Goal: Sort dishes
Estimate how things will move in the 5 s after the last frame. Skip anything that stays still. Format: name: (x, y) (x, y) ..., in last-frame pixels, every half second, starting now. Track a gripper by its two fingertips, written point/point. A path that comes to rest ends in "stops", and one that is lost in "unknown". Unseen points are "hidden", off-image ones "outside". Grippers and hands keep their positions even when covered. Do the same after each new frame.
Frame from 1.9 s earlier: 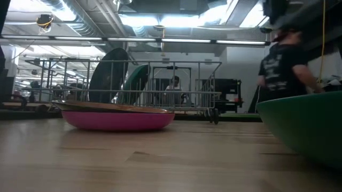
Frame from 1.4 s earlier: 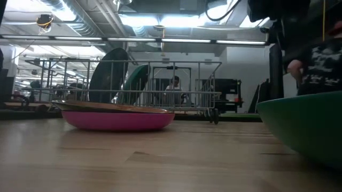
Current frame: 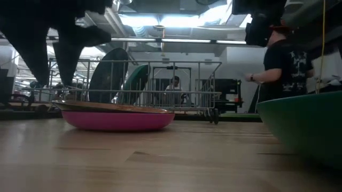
brown plate with dark underside: (113, 110) (114, 110) (117, 110) (120, 107) (120, 103) (119, 107) (119, 107) (119, 107) (120, 108) (127, 108) (125, 110)
left gripper: (45, 85)/(68, 86) (54, 107)/(73, 102) (70, 114)/(80, 108) (91, 103)/(95, 100) (109, 84)/(115, 81) (121, 70)/(127, 68) (99, 83)/(112, 83) (78, 96)/(98, 98) (69, 119)/(88, 109) (86, 119)/(94, 111) (115, 109)/(120, 106)
right gripper: (247, 43)/(263, 46) (245, 43)/(262, 46) (244, 43)/(262, 45) (244, 43)/(262, 45) (241, 40)/(258, 43) (235, 35)/(250, 40) (233, 41)/(249, 47) (231, 47)/(249, 53) (231, 47)/(249, 53) (231, 47)/(249, 53) (223, 42)/(240, 50)

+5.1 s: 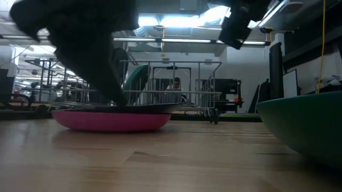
brown plate with dark underside: (123, 110) (121, 110) (120, 110) (118, 110) (135, 107) (139, 107) (136, 104) (131, 98) (135, 84) (147, 76) (153, 59)
pink plate: (112, 121) (111, 121) (111, 121) (110, 121) (127, 121) (130, 122) (129, 120) (130, 121) (134, 122) (145, 120) (151, 121)
left gripper: (121, 106)/(126, 104) (109, 108)/(115, 107) (98, 110)/(105, 109) (87, 112)/(94, 112) (100, 111)/(111, 111) (102, 111)/(114, 110) (100, 110)/(113, 109) (103, 106)/(115, 106) (111, 79)/(125, 78) outside outside
right gripper: (221, 41)/(237, 49) (209, 56)/(224, 61) (197, 72)/(210, 73) (184, 87)/(197, 85) (197, 94)/(210, 94) (193, 92)/(211, 98) (188, 96)/(199, 105) (186, 97)/(191, 107) (190, 75)/(195, 82) (189, 55)/(193, 61) (188, 26)/(192, 31)

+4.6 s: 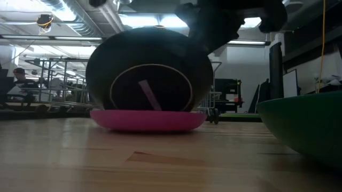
brown plate with dark underside: (150, 75) (154, 56) (150, 38) (134, 23) (118, 7) (112, 15) (110, 38) (110, 53) (111, 57) stops
right gripper: (188, 51)/(192, 58) (188, 20)/(192, 24) (188, 1)/(191, 4) outside outside (125, 6)/(128, 10) (122, 18)/(126, 21) (122, 31)/(126, 34) (123, 35)/(127, 38) stops

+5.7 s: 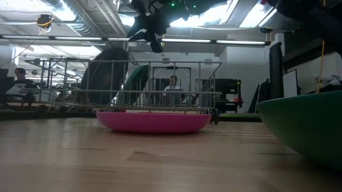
pink plate: (153, 122) (153, 122) (153, 122) (153, 122) (153, 122) (153, 122) (153, 122) (153, 122) (153, 122) (139, 121) (131, 120)
large green plate: (329, 130) (329, 130) (329, 130) (329, 130) (329, 130) (329, 130) (329, 130) (329, 130) (314, 129) (281, 126) (267, 125)
right gripper: (127, 36)/(129, 41) (127, 37)/(129, 41) outside outside outside outside outside (329, 104)/(339, 106) (297, 110)/(307, 112) (242, 111)/(250, 111) (214, 91)/(219, 94)

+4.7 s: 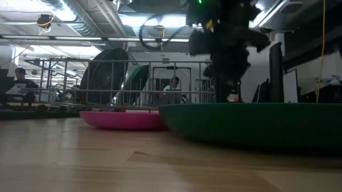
pink plate: (131, 120) (131, 120) (131, 120) (132, 120) (134, 115) (137, 102) (141, 89) (148, 69) (157, 47) (168, 35) (180, 29)
left gripper: outside outside outside (103, 98)/(118, 93) (101, 118)/(115, 108) (115, 99)/(123, 91) (129, 80)/(132, 73) (137, 50)/(139, 45) (145, 17)/(147, 14) outside outside
right gripper: (219, 110)/(226, 110) (210, 79)/(215, 82) (201, 47)/(205, 54) (195, 28)/(199, 37) (195, 26)/(201, 35) (195, 20)/(205, 29) (196, 15)/(210, 23) outside outside outside outside

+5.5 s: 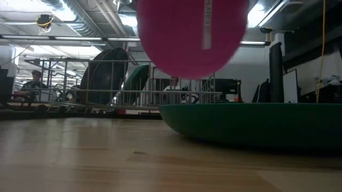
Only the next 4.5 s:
pink plate: (192, 22) (208, 34) (198, 6) (193, 22) (188, 37) (182, 42) (176, 48) (169, 50) (184, 33) (240, 34)
right gripper: outside outside outside outside (190, 10)/(196, 13) (184, 16)/(190, 18) (178, 22)/(185, 23) (172, 23)/(179, 25) (188, 8)/(194, 11) (242, 7)/(248, 10)

